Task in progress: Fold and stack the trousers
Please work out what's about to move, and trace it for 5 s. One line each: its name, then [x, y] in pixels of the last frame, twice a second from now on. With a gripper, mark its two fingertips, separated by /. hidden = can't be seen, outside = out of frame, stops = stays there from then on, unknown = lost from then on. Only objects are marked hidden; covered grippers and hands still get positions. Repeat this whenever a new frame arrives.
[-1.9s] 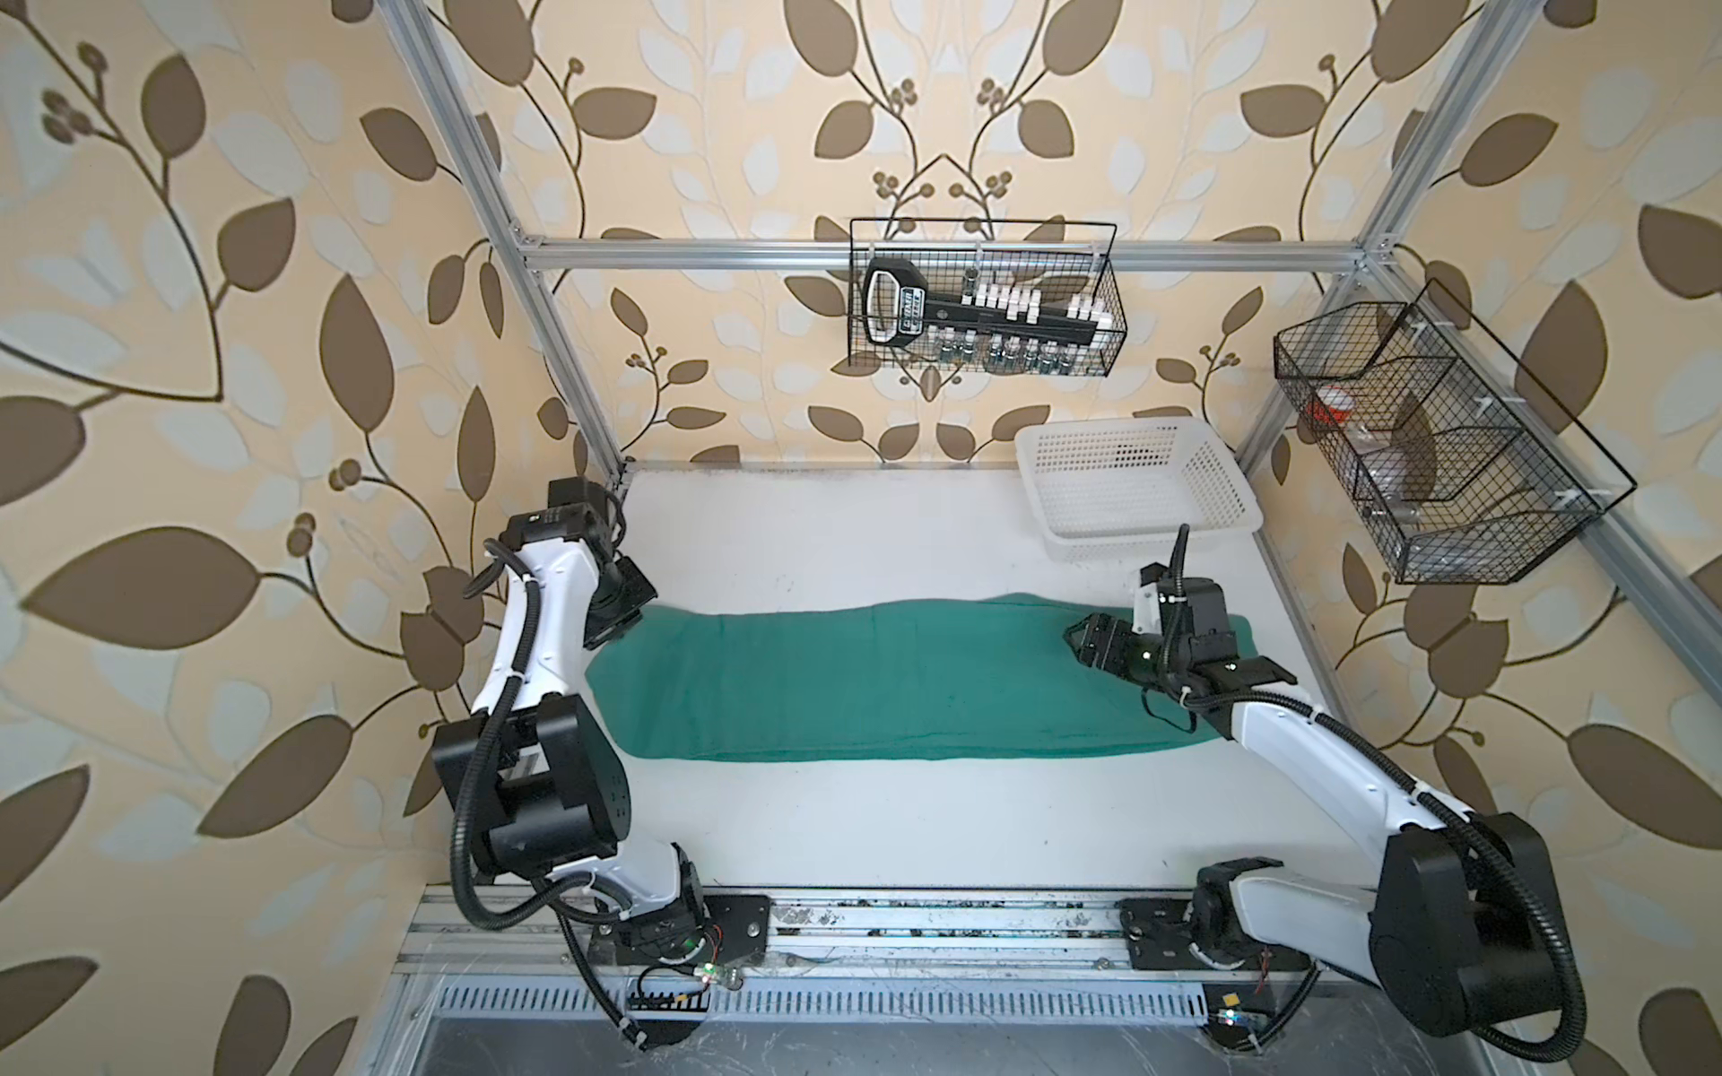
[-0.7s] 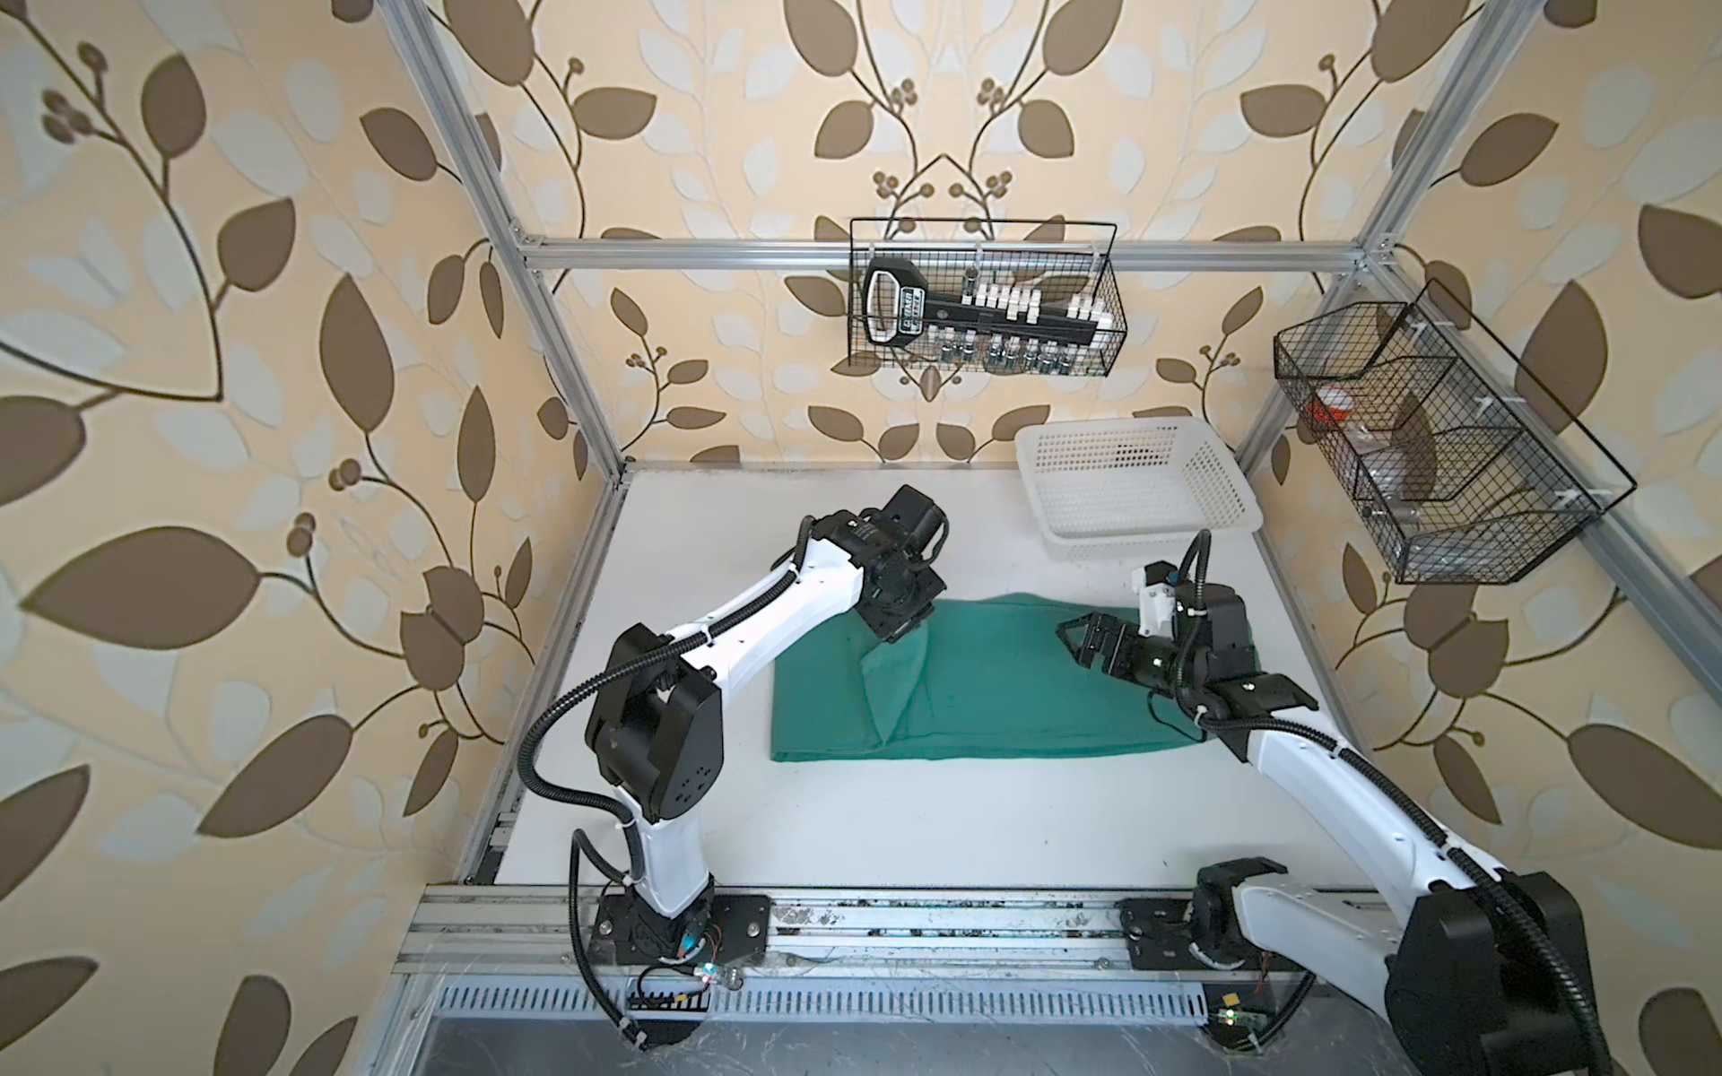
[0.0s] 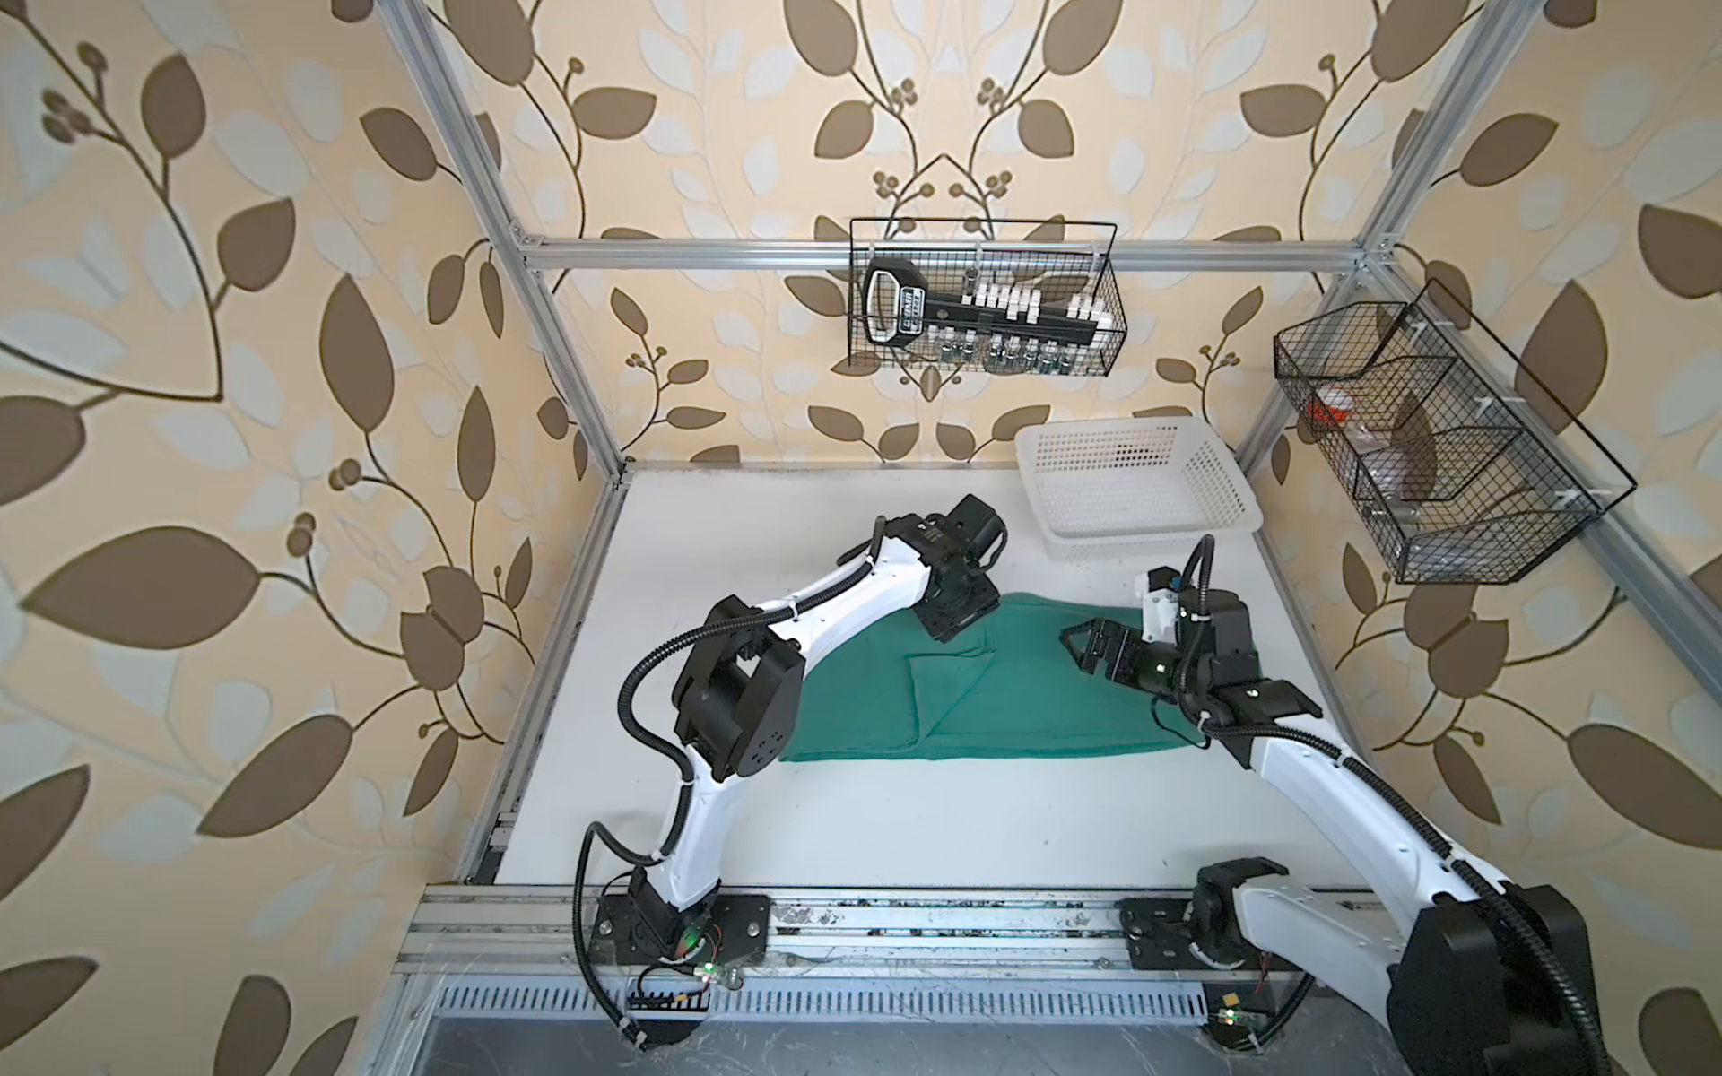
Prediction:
green trousers: [1009, 678] [1009, 678] [1009, 678] [1009, 678] [1009, 678] [1009, 678] [1009, 678] [1009, 678] [1006, 675] [915, 670] [880, 662]
robot's left gripper: [959, 630]/[985, 612] [943, 624]/[986, 613] [894, 679]/[938, 668] [937, 690]/[976, 678] [991, 737]/[1033, 735] [894, 657]/[938, 655] [763, 690]/[806, 675] [779, 711]/[805, 700] [789, 691]/[790, 690] [715, 615]/[717, 615] [722, 571]/[723, 571]
robot's right gripper: [1062, 635]/[1112, 652] [1074, 635]/[1125, 652] [1066, 640]/[1117, 656] [1062, 643]/[1113, 658] [1068, 642]/[1119, 657] [1065, 642]/[1117, 657] [1051, 644]/[1103, 655] [1048, 643]/[1099, 654] [1048, 640]/[1100, 650] [1052, 641]/[1106, 651] [1039, 682]/[1085, 687]

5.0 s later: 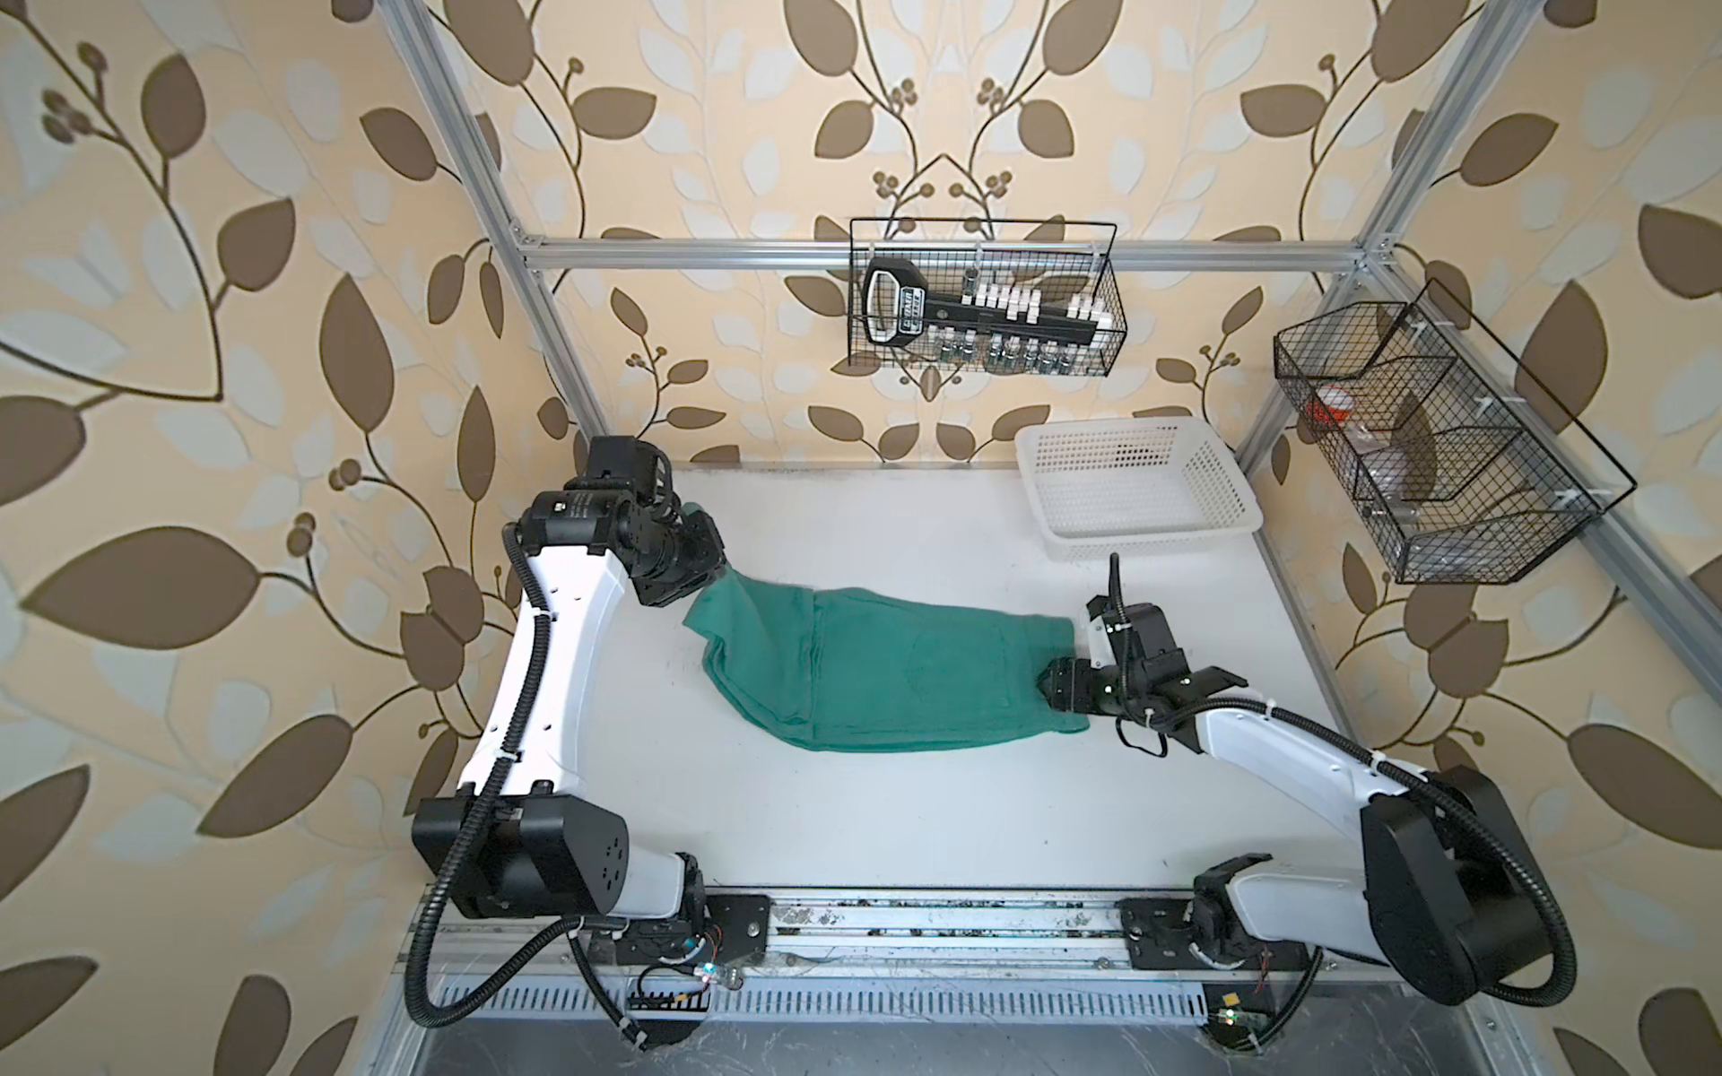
green trousers: [880, 662] [912, 663] [935, 665] [948, 668] [955, 672] [957, 672] [958, 672] [958, 672] [958, 673] [954, 677] [931, 687]
robot's left gripper: [722, 571]/[723, 571] [854, 572]/[856, 571] [975, 602]/[976, 602] [1022, 639]/[1024, 639] [1063, 670]/[1064, 670] [1058, 674]/[1083, 671] [991, 632]/[1022, 628] [883, 628]/[911, 622] [876, 619]/[905, 614] [868, 612]/[896, 607] [820, 650]/[850, 646]
robot's right gripper: [1039, 682]/[1085, 687] [1039, 694]/[1071, 695] [1040, 693]/[1067, 694] [1044, 690]/[1066, 693] [1044, 691]/[1064, 694] [1079, 674]/[1111, 684] [1064, 660]/[1087, 666] [1045, 702]/[1068, 707] [1041, 697]/[1072, 699] [1048, 713]/[1078, 717] [1022, 664]/[1057, 662]

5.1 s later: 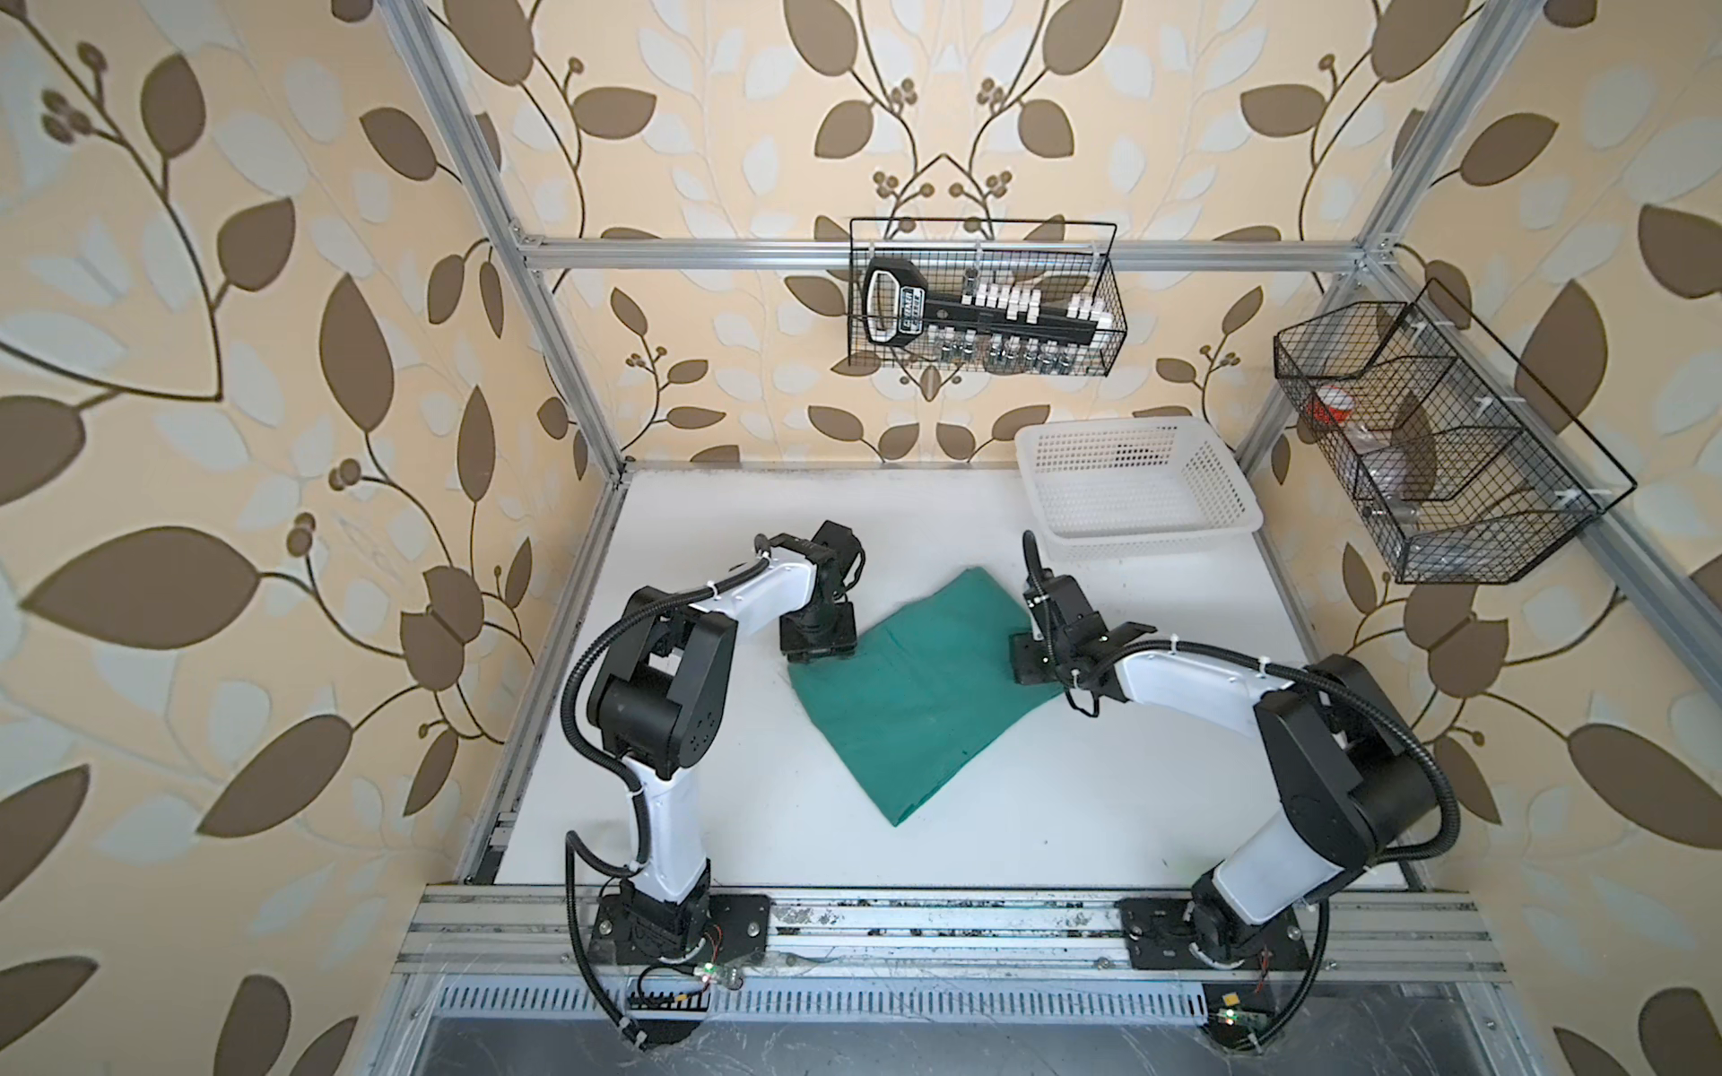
green trousers: [928, 689] [923, 690] [928, 681] [941, 654] [933, 587] [917, 565] [917, 565] [918, 560] stops
robot's left gripper: [810, 658]/[841, 654] [805, 633]/[852, 637] [904, 659]/[944, 706] [941, 644]/[984, 682] [932, 574]/[980, 594] [923, 544]/[968, 566] [883, 598]/[935, 612] [857, 624]/[907, 636] [863, 597]/[913, 606] [816, 581]/[876, 590] [694, 638]/[757, 631]
robot's right gripper: [1012, 656]/[1049, 652] [956, 615]/[994, 602] [1026, 607]/[1077, 597] [1062, 629]/[1114, 629] [1067, 630]/[1119, 633] [1066, 639]/[1118, 643] [1063, 646]/[1114, 650] [1058, 649]/[1109, 652] [1054, 649]/[1106, 653] [1066, 614]/[1122, 617] [1131, 621]/[1198, 634]

